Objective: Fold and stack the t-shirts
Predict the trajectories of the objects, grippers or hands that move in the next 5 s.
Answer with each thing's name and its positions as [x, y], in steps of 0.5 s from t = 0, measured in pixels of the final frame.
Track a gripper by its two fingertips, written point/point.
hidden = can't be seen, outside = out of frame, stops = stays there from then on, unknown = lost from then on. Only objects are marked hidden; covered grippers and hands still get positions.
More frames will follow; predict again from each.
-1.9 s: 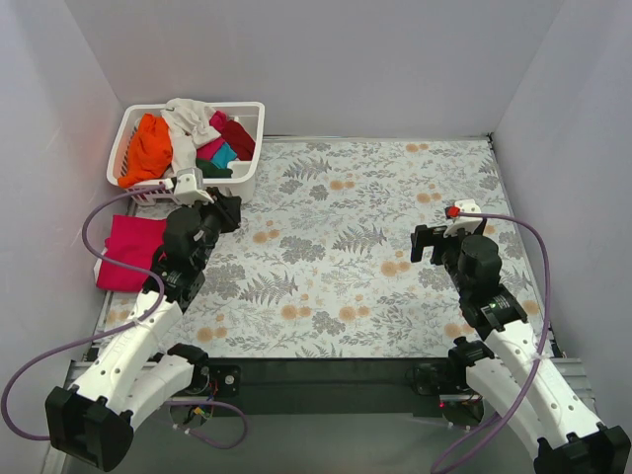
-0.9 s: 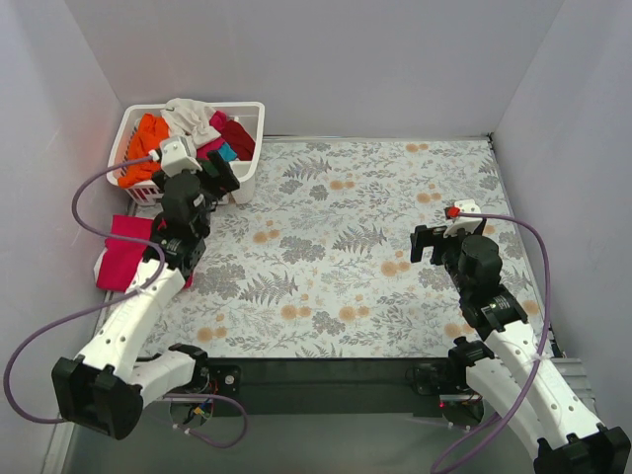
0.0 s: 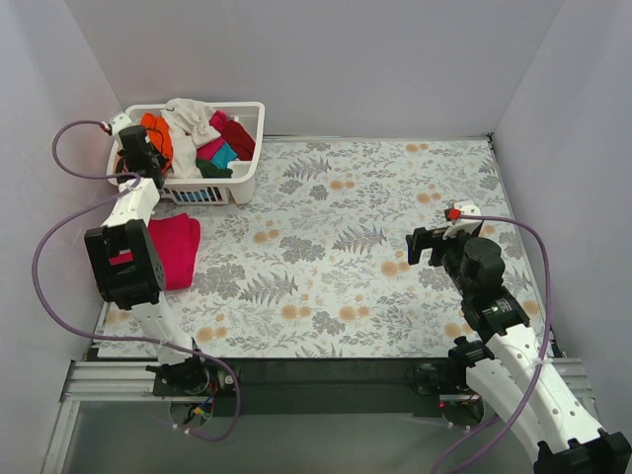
orange t-shirt: [148, 150] [188, 128] [298, 212] [310, 275] [310, 275] [310, 275] [309, 273] [306, 270] stops
robot's left gripper: [151, 160]/[155, 157] [181, 112]/[187, 110] [236, 149]/[260, 157] [258, 242]/[282, 238] [257, 242]/[282, 238] [257, 244]/[282, 240] [272, 242]/[297, 247] [238, 236]/[265, 235] [259, 261]/[280, 259] [271, 267]/[286, 265] [274, 261]/[278, 260]
robot's right gripper: [407, 235]/[446, 227] [405, 236]/[444, 228] [407, 234]/[446, 227] [363, 272]/[392, 257] [319, 316]/[341, 297] [303, 316]/[312, 307] [293, 271]/[294, 270] [266, 235]/[268, 234] [278, 220]/[298, 207] [310, 256]/[332, 243] [310, 279]/[330, 265]

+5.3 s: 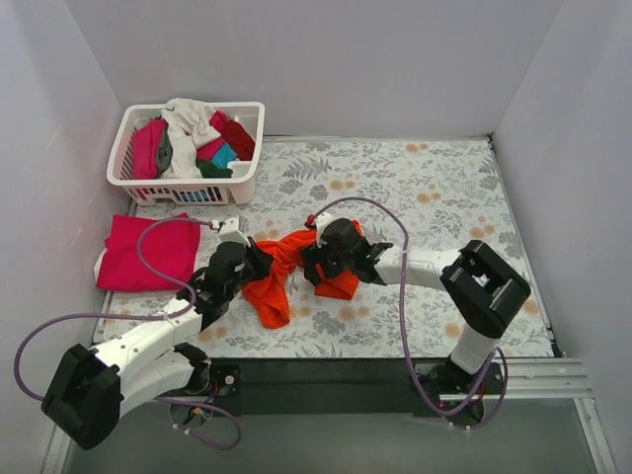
orange t-shirt: [304, 268] [304, 267] [306, 260] [308, 254] [308, 257] [308, 258] [309, 253] [312, 243] [315, 232] [332, 220] [353, 238]
robot's left gripper: [269, 256]/[273, 256] [266, 257]/[270, 256] [255, 221]/[259, 220] [220, 194]/[224, 192] [232, 229]/[246, 223] [231, 239]/[246, 233] [224, 239]/[239, 231] [231, 236]/[242, 231] [233, 223]/[237, 221] [218, 166]/[222, 164] [204, 133]/[208, 133]
robot's right gripper: [305, 275]/[324, 262] [310, 267]/[314, 264] [357, 233]/[359, 232] [431, 213]/[434, 212] [420, 239]/[423, 238] [411, 239]/[414, 239] [409, 239]/[412, 239] [409, 238]/[412, 237] [414, 231]/[417, 230] [446, 172]/[450, 172] [494, 163]/[499, 162]

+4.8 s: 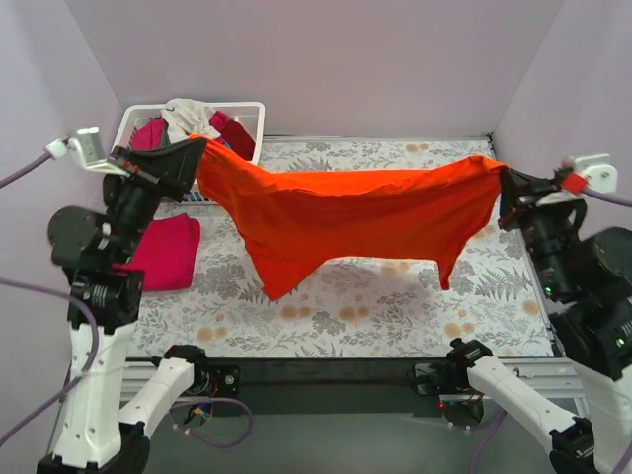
orange t-shirt: [348, 213] [360, 275] [330, 275] [355, 196] [366, 194] [368, 268] [359, 264] [349, 260] stops
robot's left gripper: [200, 135]/[204, 136] [155, 174]/[159, 179] [250, 116]/[254, 115] [250, 110]/[254, 110] [210, 127]/[214, 130] [205, 136]/[209, 140] [280, 157]/[284, 154] [285, 145]/[304, 136] [317, 181]/[341, 183] [294, 225]/[320, 223] [293, 231]/[319, 228]
robot's right gripper: [499, 165]/[503, 165] [568, 180]/[574, 178] [447, 161]/[451, 160] [459, 129]/[463, 128] [528, 145]/[533, 144] [545, 149]/[551, 149] [459, 171]/[462, 170] [431, 162]/[456, 161] [418, 196]/[442, 196] [394, 195]/[415, 193] [396, 211]/[417, 209]

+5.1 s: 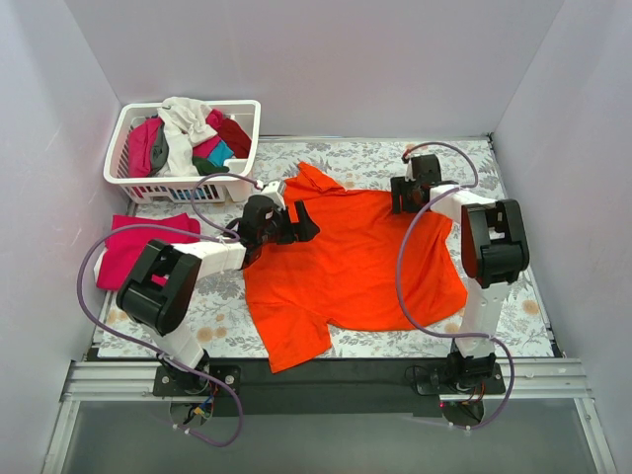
orange t-shirt: [348, 259] [353, 248] [353, 244] [353, 243] [353, 243] [353, 243] [353, 243] [353, 243] [353, 240] [355, 234] [357, 228]
robot's left gripper: [293, 231]/[319, 229] [284, 232]/[310, 228] [288, 217]/[313, 212] [279, 221]/[306, 216] [260, 282]/[286, 274] [271, 331]/[296, 324] [286, 344]/[308, 338] [292, 341]/[299, 338] [285, 326]/[288, 324] [274, 277]/[278, 276] [263, 261]/[267, 260]
robot's right gripper: [395, 210]/[415, 208] [380, 187]/[399, 185] [380, 188]/[400, 185] [398, 235]/[420, 233] [404, 253]/[427, 251] [407, 251]/[431, 250] [407, 249]/[431, 249] [407, 248]/[432, 247] [411, 249]/[437, 248] [433, 262]/[462, 269] [454, 271]/[482, 284]

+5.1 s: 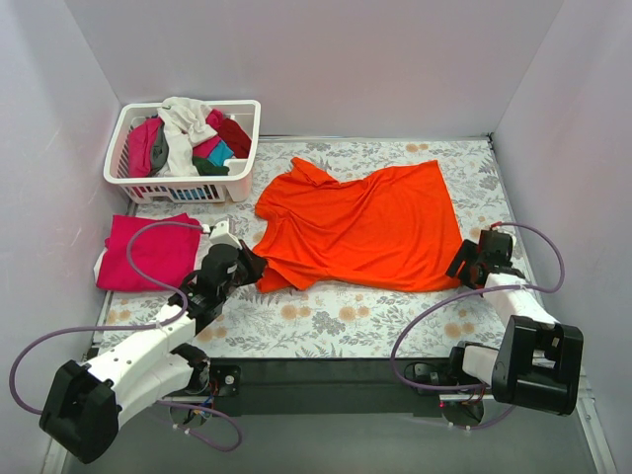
robot's right gripper: [454, 273]/[479, 286] [468, 272]/[479, 278] [471, 265]/[491, 277] [463, 266]/[468, 269] [461, 248]/[475, 255] [463, 266]/[482, 277] [463, 274]/[476, 282] [468, 272]/[484, 283] [466, 282]/[480, 291] [470, 285]/[473, 287] [481, 263]/[484, 265]

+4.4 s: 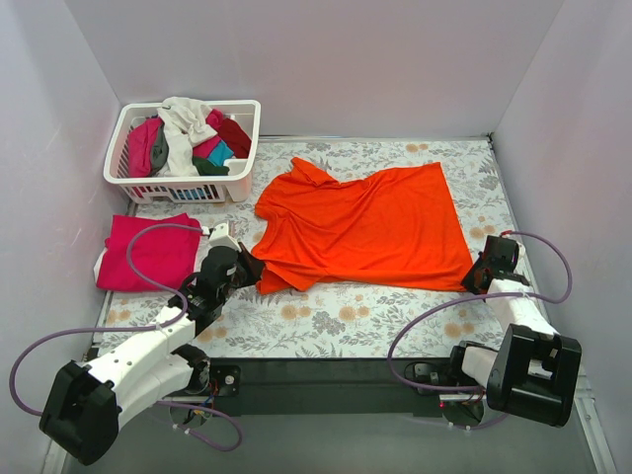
robot's left gripper: [260, 262]/[264, 261] [265, 262]/[268, 261] [271, 279]/[274, 278] [278, 284]/[281, 283] [290, 263]/[293, 262] [278, 280]/[280, 279] [273, 289]/[276, 288] [282, 264]/[286, 263] [276, 231]/[280, 230] [276, 225]/[280, 224] [262, 211]/[284, 203]
robot's right gripper: [468, 284]/[474, 288] [478, 268]/[481, 270] [488, 258]/[491, 260] [485, 259]/[488, 261] [482, 240]/[485, 241] [486, 237]/[489, 238] [488, 241]/[491, 243] [476, 252]/[479, 253] [481, 230]/[484, 231] [469, 226]/[472, 227] [464, 213]/[472, 216]

